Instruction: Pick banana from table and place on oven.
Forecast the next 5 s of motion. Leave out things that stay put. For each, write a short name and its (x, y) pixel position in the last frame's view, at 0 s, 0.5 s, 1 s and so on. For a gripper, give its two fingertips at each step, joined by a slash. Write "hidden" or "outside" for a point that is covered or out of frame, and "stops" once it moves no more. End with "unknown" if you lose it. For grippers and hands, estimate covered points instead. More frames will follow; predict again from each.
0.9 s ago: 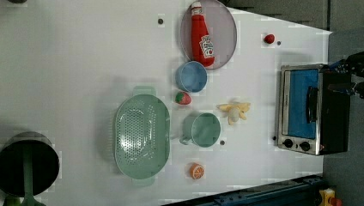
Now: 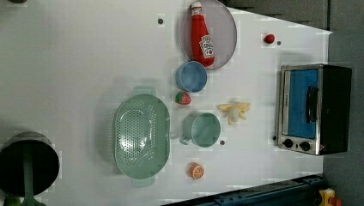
peeled toy banana: (234, 112) (234, 112) (234, 112) (234, 112) (237, 112) (254, 110) (286, 106) (349, 109) (344, 118) (354, 114) (340, 106)
black robot gripper: outside (277, 112)/(295, 134) (260, 109)/(275, 128) (243, 107)/(254, 121) (231, 105)/(240, 115) (249, 104)/(258, 113) (282, 100)/(293, 109) (350, 102)/(359, 114) (340, 112)/(350, 121) (349, 107)/(359, 115) (340, 101)/(350, 112)

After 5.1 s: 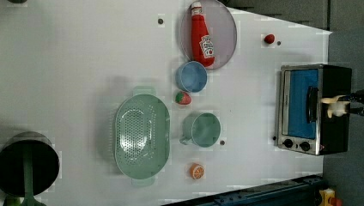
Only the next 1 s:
black robot gripper: (337, 99)/(348, 111) (352, 101)/(360, 115) outside

